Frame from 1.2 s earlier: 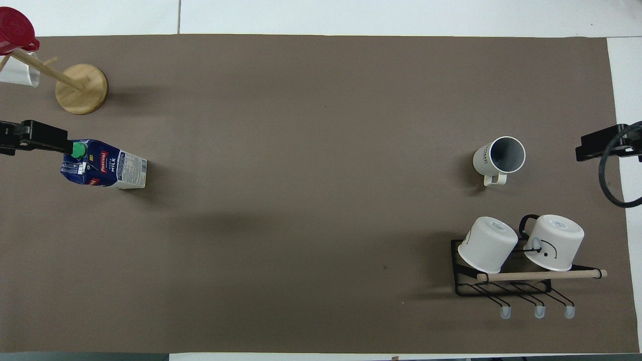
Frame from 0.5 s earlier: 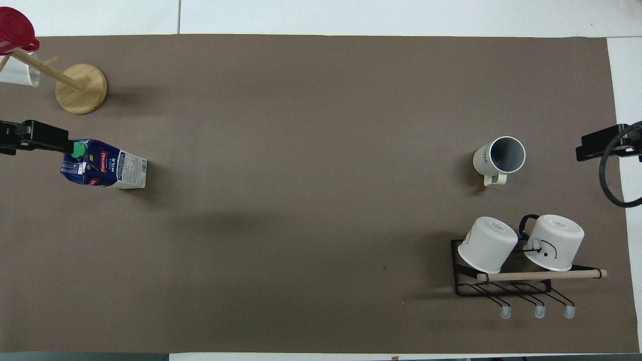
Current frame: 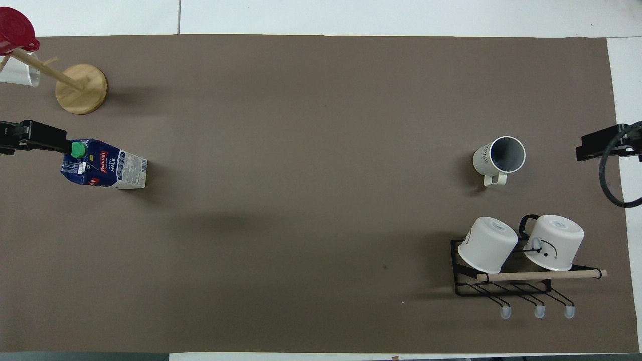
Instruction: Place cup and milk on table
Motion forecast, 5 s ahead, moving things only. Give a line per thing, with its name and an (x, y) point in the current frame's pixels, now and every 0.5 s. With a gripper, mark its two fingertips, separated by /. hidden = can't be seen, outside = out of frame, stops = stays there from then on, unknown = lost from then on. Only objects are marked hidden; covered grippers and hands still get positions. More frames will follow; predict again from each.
blue milk carton: (103, 164) (103, 164) (103, 164) (103, 164) (103, 164) (99, 159) (78, 156) (60, 159) (60, 162) (132, 153) (225, 152)
white mug with grey interior: (499, 159) (499, 159) (499, 159) (499, 159) (499, 159) (499, 159) (488, 152) (409, 152) (370, 162) stops
robot's left gripper: (71, 144)/(18, 146) (75, 144)/(23, 144) (89, 144)/(42, 145) (102, 149)/(59, 151) (106, 151)/(65, 154) (95, 147)/(77, 149) (68, 141)/(47, 143) (39, 140)/(16, 142) (46, 143)/(24, 146) (92, 133)/(69, 137) (229, 135)/(209, 139)
robot's right gripper: (641, 155)/(582, 154) (641, 155)/(582, 154) (623, 143)/(569, 149) (576, 126)/(538, 145) (544, 132)/(512, 151) (524, 142)/(508, 152) (515, 143)/(514, 144) (426, 142)/(424, 142) (383, 156)/(382, 156) (384, 157)/(382, 157) (420, 137)/(390, 142)

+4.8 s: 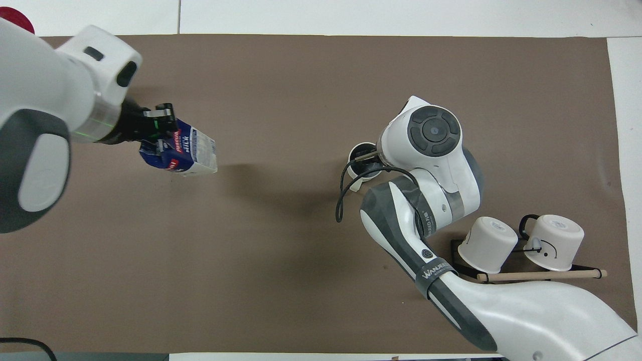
blue milk carton: (179, 147) (278, 157) hidden hidden hidden hidden (316, 153) stops
robot's left gripper: (167, 129)/(145, 133) (282, 147)/(264, 152) (326, 154)/(309, 159) (327, 147)/(309, 151) (326, 147)/(309, 151) (340, 140)/(300, 150) (295, 132)/(250, 146) (182, 146)/(133, 154) (93, 147)/(43, 152) (58, 152)/(4, 157) (62, 154)/(8, 158)
robot's right gripper: (391, 153)/(376, 157) (479, 127)/(436, 128) (596, 144)/(543, 143) outside/(602, 163) outside/(589, 159) (639, 151)/(579, 156) (634, 148)/(574, 153) stops

